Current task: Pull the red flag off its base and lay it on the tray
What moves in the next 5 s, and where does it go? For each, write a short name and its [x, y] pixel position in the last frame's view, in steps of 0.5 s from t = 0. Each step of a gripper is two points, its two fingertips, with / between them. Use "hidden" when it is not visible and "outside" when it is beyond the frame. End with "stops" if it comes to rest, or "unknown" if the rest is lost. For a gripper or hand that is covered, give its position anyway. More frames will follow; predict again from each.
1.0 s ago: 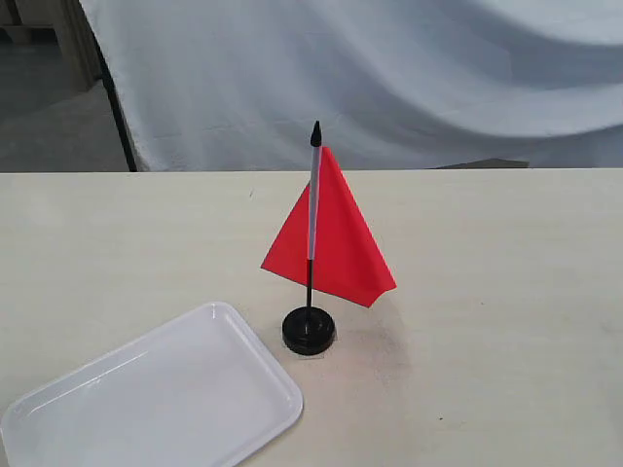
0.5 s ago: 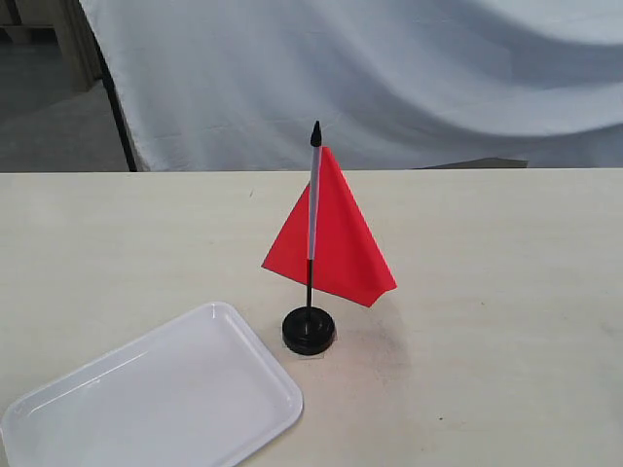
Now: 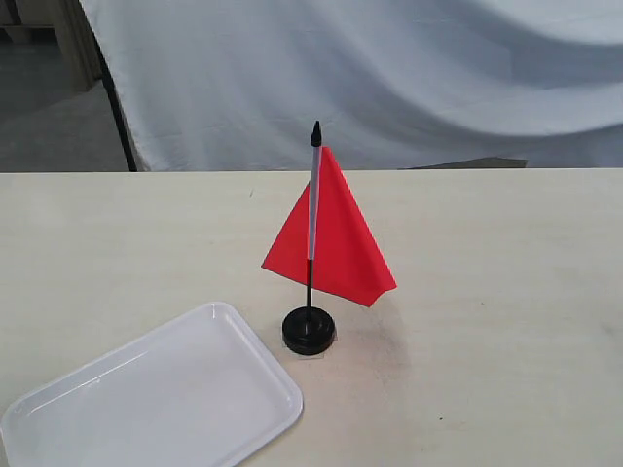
red flag on pole: [328, 228] [328, 228] [328, 228] [328, 228] [325, 227] [311, 223] [306, 220] [315, 186] [214, 232] [105, 391] [109, 416]
robot's right gripper: outside outside [404, 306]/[405, 305] [387, 324]/[387, 324] [358, 339]/[403, 303] [289, 291]/[334, 256] [286, 277]/[323, 250] [292, 256]/[295, 253] [259, 283]/[261, 278] [214, 347]/[213, 341] [204, 388]/[202, 381]

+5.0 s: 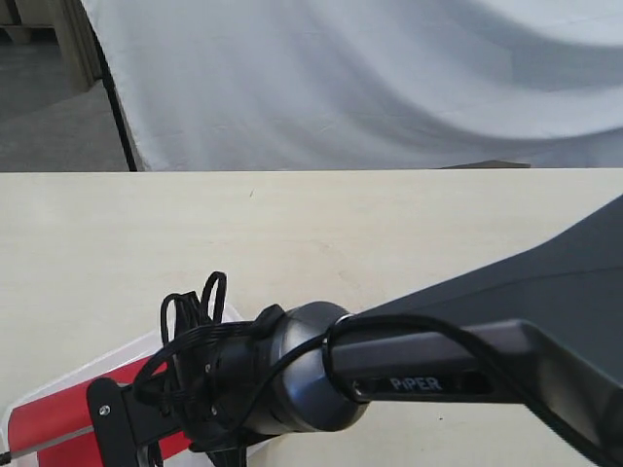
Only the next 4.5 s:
red flag on pole: [109, 416] [136, 409] stops
robot's right gripper: [204, 388]/[202, 381] [197, 414]/[186, 348] [180, 337]/[180, 337] [383, 241]/[383, 241] outside outside outside outside outside outside

